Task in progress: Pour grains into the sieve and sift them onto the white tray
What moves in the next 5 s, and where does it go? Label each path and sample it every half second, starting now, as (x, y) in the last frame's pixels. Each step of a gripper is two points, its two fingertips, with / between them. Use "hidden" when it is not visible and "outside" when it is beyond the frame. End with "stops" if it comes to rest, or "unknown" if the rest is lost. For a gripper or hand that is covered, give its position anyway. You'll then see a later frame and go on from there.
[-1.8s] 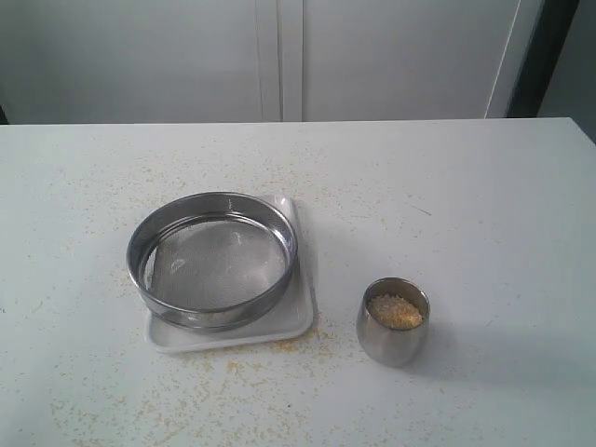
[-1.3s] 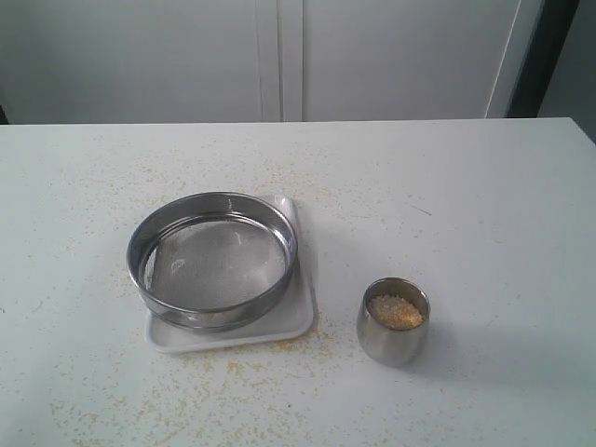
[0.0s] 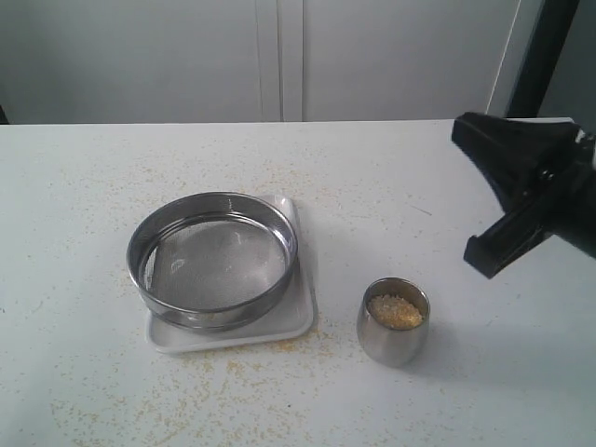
small steel cup: (393, 322) (393, 322) (393, 322) (393, 322) (393, 322) (393, 322) (393, 322) (393, 322) (393, 322) (393, 322) (399, 289)
yellow and white grains: (395, 313) (395, 313) (395, 313) (395, 313) (395, 313) (395, 313) (395, 313) (395, 313) (395, 313) (395, 313) (403, 283)
robot's right gripper: (447, 131)/(449, 129) (367, 225)/(429, 169) (365, 262)/(426, 212) (360, 299)/(416, 256) (357, 321)/(411, 280) (357, 343)/(407, 297) (358, 339)/(401, 295) (358, 347)/(399, 304) (361, 345)/(398, 305) (361, 344)/(398, 304) (365, 314)/(406, 274)

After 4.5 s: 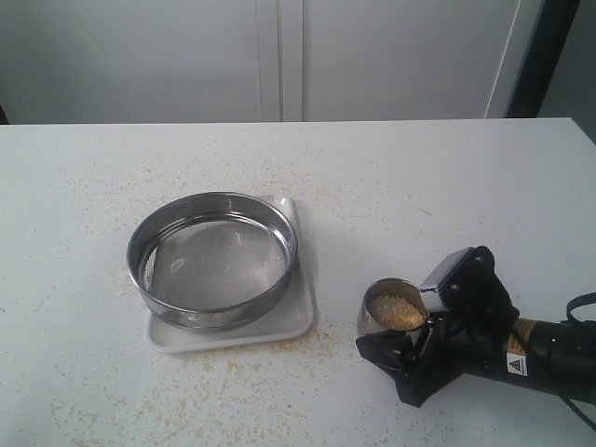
small steel cup: (393, 322) (399, 289) (405, 257) (384, 233) (356, 211) (325, 188) (299, 191) (281, 192) (270, 202) (272, 216) (275, 214)
yellow and white grains: (395, 313) (403, 283) (408, 252) (386, 227) (357, 206) (325, 181) (298, 183) (278, 187) (264, 203) (265, 222) (268, 224)
robot's right gripper: (361, 344)/(398, 304) (365, 314)/(406, 274) (369, 280)/(411, 242) (344, 262)/(386, 223) (320, 239)/(365, 199) (288, 217)/(336, 176) (275, 216)/(317, 171) (270, 217)/(302, 163) (266, 228)/(286, 170) (278, 239)/(289, 179) (288, 235)/(292, 175)

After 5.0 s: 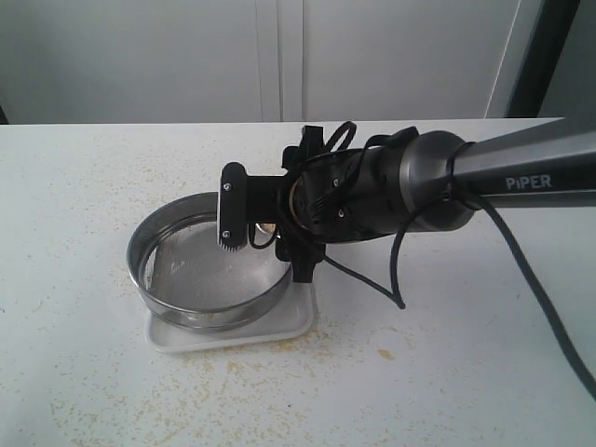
yellow and white grains: (268, 224) (264, 232) (259, 240) (256, 246) (255, 252) (253, 258) (253, 262) (253, 264) (255, 267) stops
robot's right gripper: (288, 235)/(292, 175) (278, 219)/(275, 158) (283, 223)/(276, 162) (286, 238)/(275, 180) (283, 227)/(270, 169) (286, 226)/(271, 169) (291, 222)/(274, 166) (291, 220)/(273, 164) (289, 221)/(269, 165) (285, 221)/(263, 166) (286, 219)/(263, 164)

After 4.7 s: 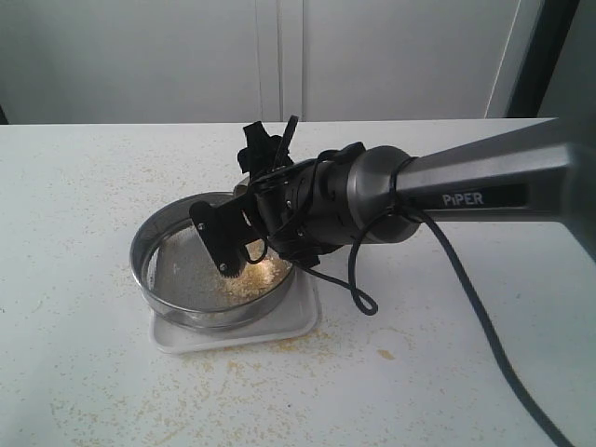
small steel cup: (265, 208) (265, 207) (266, 207) (266, 206) (265, 204) (262, 202) (260, 196) (255, 192) (246, 197) (246, 197) (242, 192)
robot's right gripper: (286, 220)/(263, 165) (286, 218)/(263, 164) (288, 217)/(262, 164) (291, 216)/(261, 164) (290, 216)/(256, 167) (285, 219)/(247, 174) (283, 205)/(238, 165) (285, 192)/(237, 155) (273, 200)/(222, 166) (269, 199)/(218, 166) (265, 193)/(215, 157)

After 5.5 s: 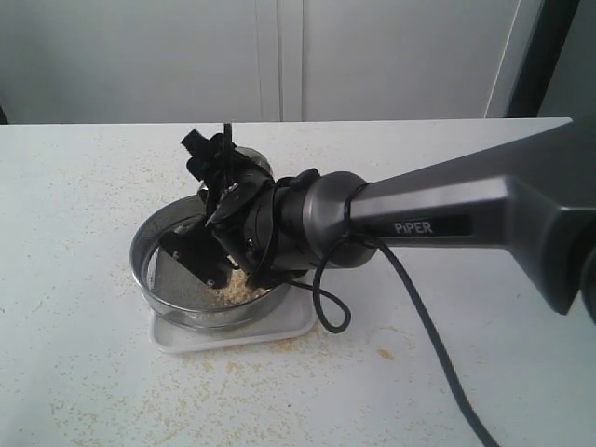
small steel cup: (238, 187) (228, 160) (233, 139) (245, 145) (289, 143) (363, 135) (405, 157) (410, 193) (404, 201) (404, 205) (405, 208)
robot's right gripper: (255, 205)/(216, 159) (217, 179)/(244, 118) (202, 170)/(256, 132) (214, 183)/(265, 146) (235, 161)/(280, 126) (321, 151)/(367, 137) (384, 158)/(433, 147) (376, 210)/(419, 194) (374, 213)/(416, 196) (373, 219)/(413, 203) (377, 221)/(418, 205)

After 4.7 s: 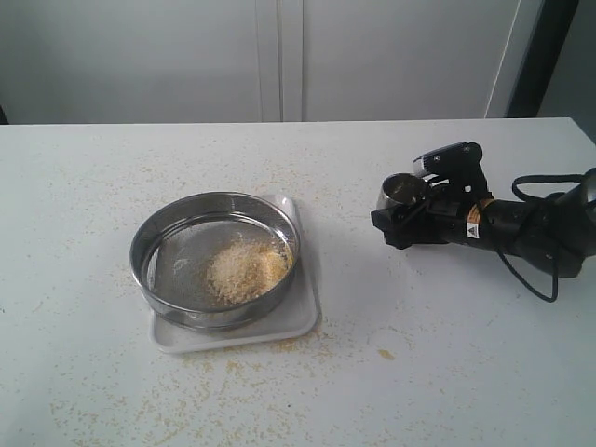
robot's right gripper: (375, 218)/(417, 202) (377, 221)/(418, 205) (379, 229)/(424, 212) (379, 217)/(425, 201) (377, 191)/(424, 174) (428, 135)/(428, 135) (594, 138)/(594, 138) (560, 196)/(560, 196) (586, 161)/(586, 161) (588, 167)/(588, 167) (588, 167)/(588, 167)

